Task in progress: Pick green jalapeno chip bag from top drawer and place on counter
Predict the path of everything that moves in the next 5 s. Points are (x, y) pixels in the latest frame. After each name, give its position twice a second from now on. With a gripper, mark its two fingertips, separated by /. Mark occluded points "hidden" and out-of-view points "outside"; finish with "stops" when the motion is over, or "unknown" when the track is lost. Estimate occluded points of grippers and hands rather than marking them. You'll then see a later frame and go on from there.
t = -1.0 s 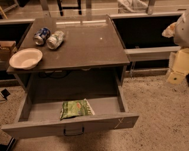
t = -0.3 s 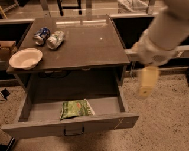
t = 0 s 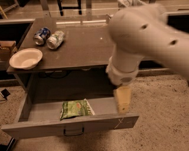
green jalapeno chip bag: (76, 109) (76, 109) (76, 109) (76, 109) (76, 109) (76, 109) (76, 109) (77, 110) (77, 110) (73, 94) (69, 78)
robot gripper: (122, 114)/(116, 96) (117, 125)/(109, 105) (114, 122)/(102, 102) (104, 118)/(85, 102) (93, 114)/(71, 102) (93, 113)/(68, 102) (90, 109)/(60, 102) (85, 110)/(62, 107) (79, 111)/(63, 113) (75, 93)/(62, 93) (71, 74)/(60, 73)

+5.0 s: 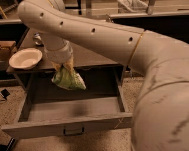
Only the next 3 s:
green jalapeno chip bag: (69, 78) (62, 69) (59, 63) (67, 48) (79, 39) (90, 41) (88, 44)
robot gripper: (71, 74)/(60, 73) (66, 64)/(56, 62) (65, 58)/(55, 56) (70, 42)/(61, 40) (83, 29)/(73, 28) (96, 33)/(84, 31) (100, 35)/(82, 30)

